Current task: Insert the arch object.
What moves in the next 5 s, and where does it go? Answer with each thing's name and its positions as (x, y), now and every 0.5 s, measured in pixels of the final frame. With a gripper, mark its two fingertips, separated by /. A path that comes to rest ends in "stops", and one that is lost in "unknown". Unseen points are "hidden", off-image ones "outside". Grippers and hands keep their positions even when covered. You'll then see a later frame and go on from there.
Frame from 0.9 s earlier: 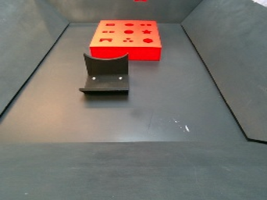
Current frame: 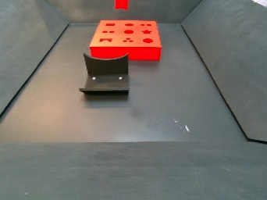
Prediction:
red arch peg: (122, 4) (111, 7) (105, 10) (103, 12) (105, 14) (106, 20) (105, 20) (104, 21) (107, 22) (108, 25) (108, 25)
robot gripper: outside outside outside outside outside outside (96, 1)/(112, 1) (95, 2)/(111, 2) (99, 8)/(114, 8) (100, 16)/(115, 16) (101, 18)/(116, 18)

